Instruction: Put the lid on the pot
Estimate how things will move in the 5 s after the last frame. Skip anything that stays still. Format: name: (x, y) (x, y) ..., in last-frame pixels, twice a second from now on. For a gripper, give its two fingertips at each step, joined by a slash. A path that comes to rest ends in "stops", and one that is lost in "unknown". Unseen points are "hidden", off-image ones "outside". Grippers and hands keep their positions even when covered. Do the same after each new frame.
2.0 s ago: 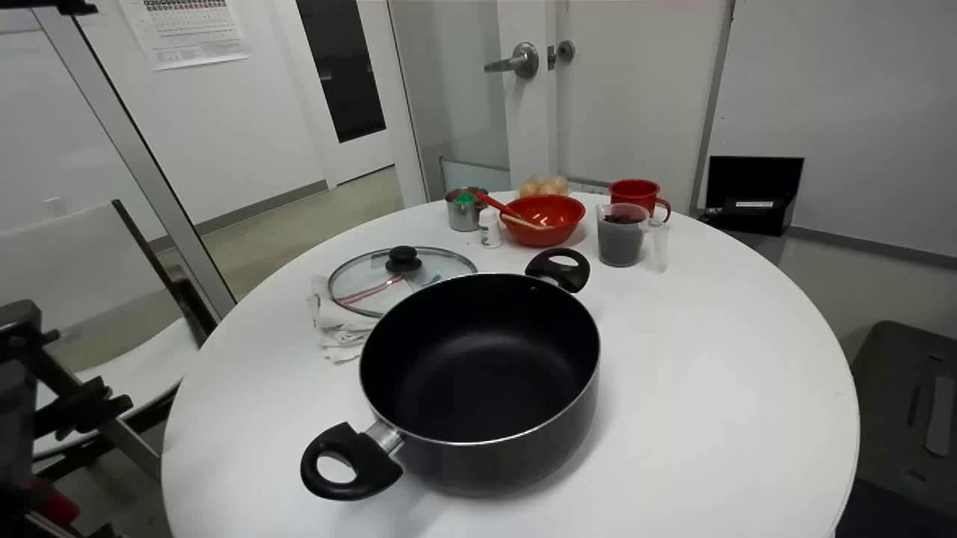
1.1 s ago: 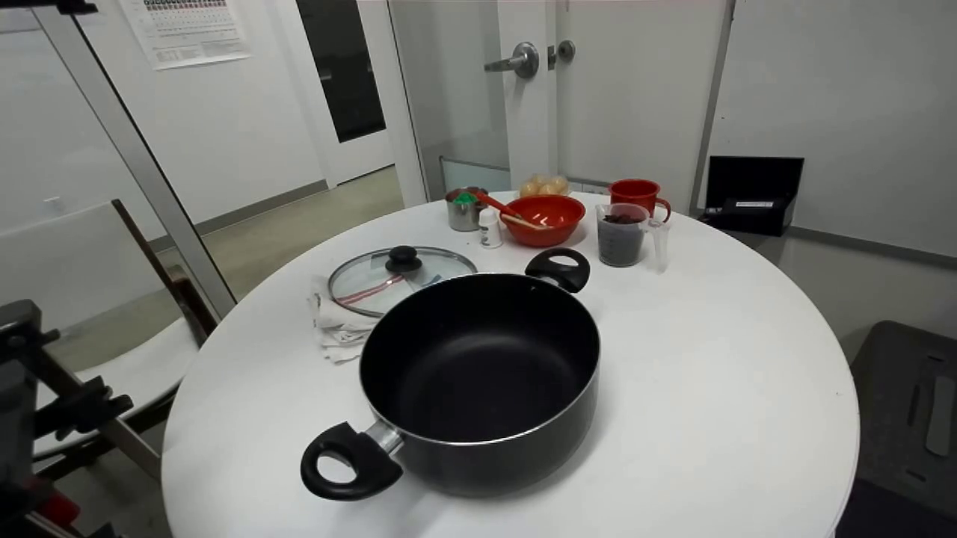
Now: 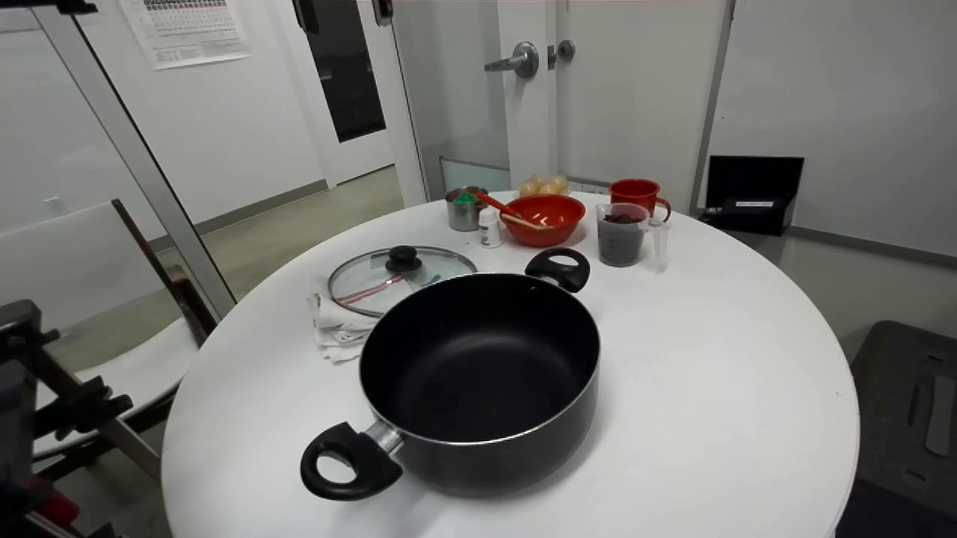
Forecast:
gripper: (383, 23)/(317, 33) (413, 99)/(353, 101) (440, 156)/(386, 153) (444, 195)/(393, 188) (426, 220)/(377, 208) (417, 247)/(371, 230) (424, 256)/(380, 237) (418, 258)/(375, 239) (413, 272)/(372, 252) stops

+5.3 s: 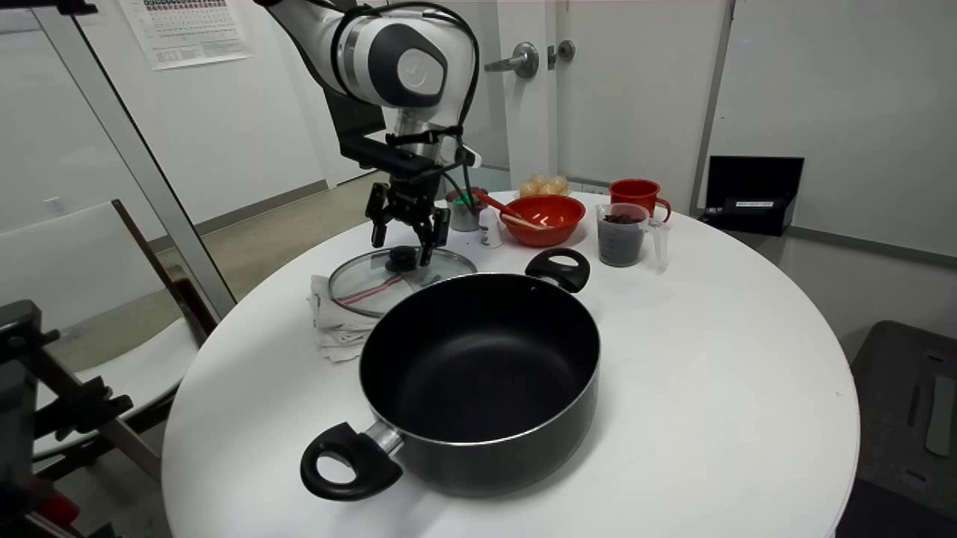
glass lid with black knob: (402, 281) (404, 281) (405, 281) (405, 281) (405, 281) (403, 281) (403, 278) (399, 270) (389, 253) (387, 249) (400, 257)
gripper: (419, 269)/(379, 250) (414, 269)/(387, 256) (413, 266)/(392, 256) (413, 266)/(392, 256) (413, 266)/(392, 257) (412, 266)/(391, 257) (410, 264)/(389, 255) (402, 255)/(382, 247) (390, 235)/(370, 228) (384, 223)/(363, 218) (396, 241)/(376, 233)

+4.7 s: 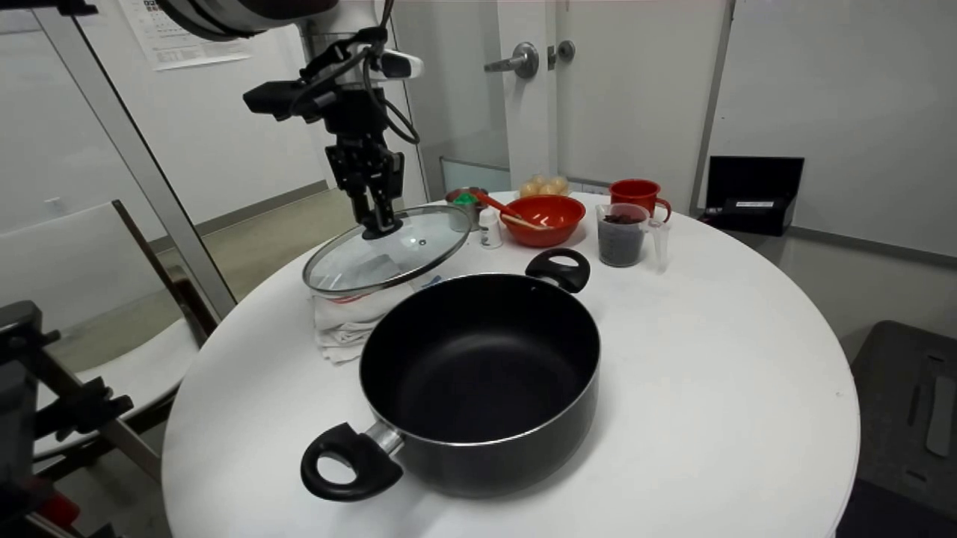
glass lid with black knob: (387, 250) (406, 261) (424, 273) (442, 285) (449, 301) (456, 317) (464, 331) (473, 330) (481, 341) (483, 345) (486, 349)
gripper: (386, 228)/(366, 222) (404, 248)/(384, 238) (420, 257)/(402, 244) (437, 265)/(419, 248) (448, 282)/(432, 260) (447, 299)/(432, 273) (457, 306)/(442, 279) (467, 305)/(451, 277) (474, 318)/(458, 289) stops

